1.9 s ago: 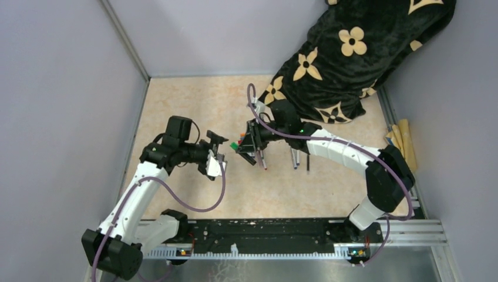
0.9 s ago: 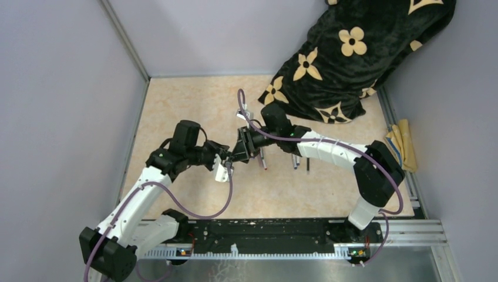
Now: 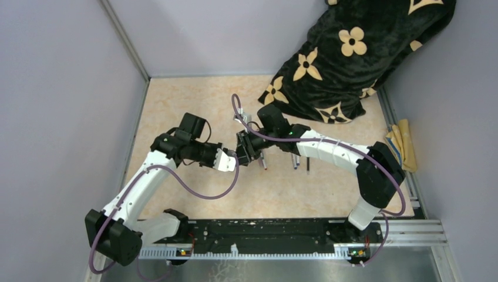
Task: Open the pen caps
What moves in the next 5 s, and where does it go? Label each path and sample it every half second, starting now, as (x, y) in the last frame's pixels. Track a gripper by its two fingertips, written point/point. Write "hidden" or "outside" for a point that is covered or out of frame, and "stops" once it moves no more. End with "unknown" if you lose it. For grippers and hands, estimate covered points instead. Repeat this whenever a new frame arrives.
black highlighter with green tip: (245, 157) (240, 160) (239, 161) (246, 162) (266, 182) (283, 157) hidden (286, 157) stops
robot's left gripper: (228, 158)/(227, 161) (228, 153)/(227, 157) (227, 153)/(226, 156) (236, 151)/(235, 155) (212, 138)/(212, 141) (218, 149)/(218, 152) (217, 151)/(219, 158) (217, 133)/(223, 150) (209, 122)/(219, 139) (206, 117)/(217, 133) (202, 119)/(213, 134)
robot's right gripper: (230, 166)/(232, 164) (225, 165)/(227, 163) (226, 166)/(228, 165) (237, 165)/(239, 163) (259, 188)/(261, 186) (278, 156)/(282, 155) (284, 153)/(289, 153) (283, 152)/(288, 152) (282, 152)/(290, 151) (279, 150)/(285, 149) (255, 144)/(263, 142)

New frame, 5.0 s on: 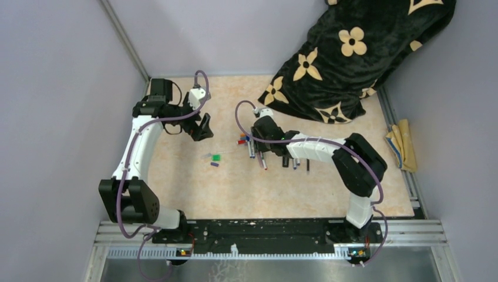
white marker with purple tip: (261, 146) (261, 146) (261, 145) (260, 143) (255, 147) (246, 158) (240, 163) (241, 159) (250, 160) (278, 154) (293, 153)
purple cap: hidden hidden hidden (255, 130) (245, 135) (234, 144) hidden hidden hidden hidden hidden
robot's left gripper: (202, 119)/(213, 134) (202, 124)/(213, 139) (202, 127)/(213, 141) (203, 128)/(213, 143) (208, 130)/(214, 149) (221, 137)/(218, 162) (226, 149)/(222, 159) (225, 148)/(225, 150) (225, 147)/(225, 149) (213, 142)/(212, 143) (213, 143)/(213, 145)
robot's right gripper: (255, 145)/(263, 143) (259, 145)/(263, 144) (257, 141)/(261, 140) (259, 138)/(260, 138) (250, 134)/(250, 134) (239, 155)/(239, 155) (229, 159)/(229, 159) (227, 161)/(228, 160) (241, 164)/(241, 164) (268, 163)/(269, 163) (294, 152)/(295, 152)

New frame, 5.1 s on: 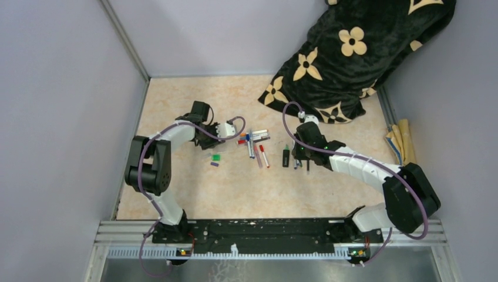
white marker with red tip: (265, 157) (265, 157) (265, 157) (265, 157) (266, 157) (268, 159) (265, 163) (251, 166) (244, 169) hidden (265, 167)
red cap: (261, 148) (261, 148) (261, 148) (261, 148) (261, 148) hidden (258, 154) (245, 156) hidden hidden hidden
robot's left gripper: (212, 141)/(214, 147) (212, 126)/(219, 141) (209, 123)/(219, 139) (204, 121)/(215, 135) (193, 118)/(206, 129) (192, 121)/(204, 132) (214, 138)/(219, 155) (235, 150)/(230, 173) (236, 158)/(233, 167) (233, 159)/(233, 161) (235, 151)/(234, 153)
robot's right gripper: (295, 152)/(296, 152) (301, 148)/(302, 148) (298, 150)/(303, 151) (296, 146)/(306, 146) (265, 148)/(271, 147) (265, 153)/(266, 153) (264, 156)/(264, 156) (244, 162)/(244, 162) (236, 166)/(236, 166) (235, 165)/(236, 165) (245, 160)/(245, 160)

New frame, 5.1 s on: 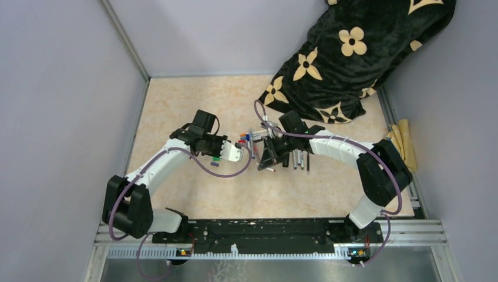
white marker with red tip: (265, 167) (299, 153) (317, 156) (315, 156) (314, 157) (314, 157) (314, 157) hidden (314, 157) stops
slim pink pen: (258, 156) (258, 156) (258, 156) (258, 156) (258, 156) (258, 156) (259, 156) (269, 160) (266, 157) (252, 164) (247, 164)
translucent pink cap: (256, 147) (256, 147) (256, 147) (256, 147) (256, 147) hidden hidden hidden (259, 148) (245, 158) hidden
robot's left gripper: (221, 146)/(220, 148) (213, 142)/(213, 144) (214, 141)/(214, 144) (214, 139)/(216, 149) (215, 115)/(221, 132) (192, 107)/(203, 120) (187, 110)/(199, 122) (192, 119)/(202, 131) (213, 134)/(216, 153) (233, 148)/(226, 172) (234, 157)/(233, 162)
robot's right gripper: (258, 169)/(259, 169) (286, 154)/(287, 154) (316, 157)/(317, 157) (313, 154)/(316, 155) (308, 151)/(316, 152) (261, 145)/(269, 143) (257, 153)/(263, 151) (266, 158)/(267, 158) (265, 153)/(266, 153) (245, 164)/(245, 164) (237, 163)/(238, 163)

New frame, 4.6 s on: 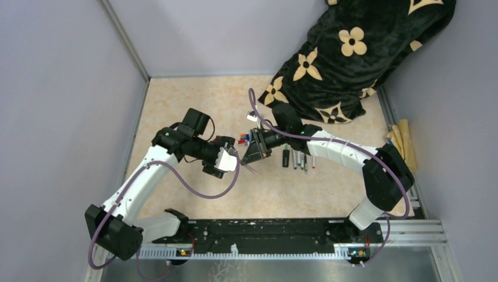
slim pink pen: (248, 167) (247, 163) (248, 162) (265, 172) (275, 158) hidden hidden (282, 155) stops
translucent pink cap: (240, 161) hidden hidden hidden hidden hidden (218, 144) stops
robot's left gripper: (235, 150)/(228, 171) (233, 160)/(233, 160) (232, 157)/(232, 159) (224, 146)/(223, 148) (215, 144)/(215, 146) (214, 145)/(214, 152) (217, 130)/(219, 144) (218, 117)/(223, 135) (198, 106)/(209, 123) stops
robot's right gripper: (241, 163)/(241, 163) (237, 163)/(238, 163) (236, 166)/(236, 166) (259, 174)/(259, 174) (272, 162)/(273, 162) (280, 155)/(281, 155) (279, 152)/(281, 152) (283, 151)/(287, 151) (257, 133)/(261, 133) (251, 141)/(254, 141) (254, 144)/(255, 144)

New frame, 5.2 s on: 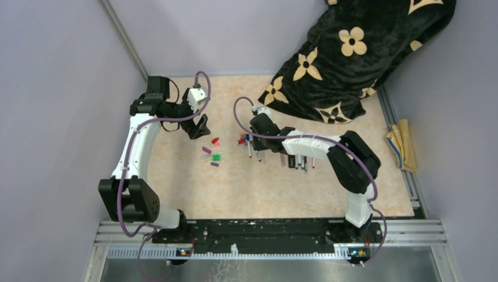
white marker with blue end: (256, 149) (250, 157) (244, 164) (243, 166) (256, 181) (267, 173) (276, 158) (281, 155) stops
grey-blue cap: (251, 136) (241, 144) (233, 152) hidden hidden hidden hidden hidden (208, 157) stops
thin black pen: (305, 160) (305, 160) (305, 160) (305, 160) (305, 160) (305, 160) (305, 160) (305, 160) (312, 161) (317, 161) (317, 161)
robot's left gripper: (201, 114)/(211, 132) (223, 131)/(222, 155) (231, 145)/(226, 161) (227, 157)/(227, 158) (211, 152)/(210, 154) (210, 145)/(209, 147) (207, 148)/(207, 149) (209, 151)/(210, 159) (211, 128)/(215, 144) (205, 116)/(213, 134) (202, 115)/(211, 133)
robot's right gripper: (254, 144)/(255, 144) (240, 149)/(240, 149) (233, 160)/(233, 160) (231, 162)/(231, 162) (249, 181)/(249, 181) (259, 173)/(259, 172) (275, 154)/(276, 154) (279, 150)/(283, 150) (276, 140)/(283, 140) (247, 139)/(255, 137) (249, 146)/(254, 145)

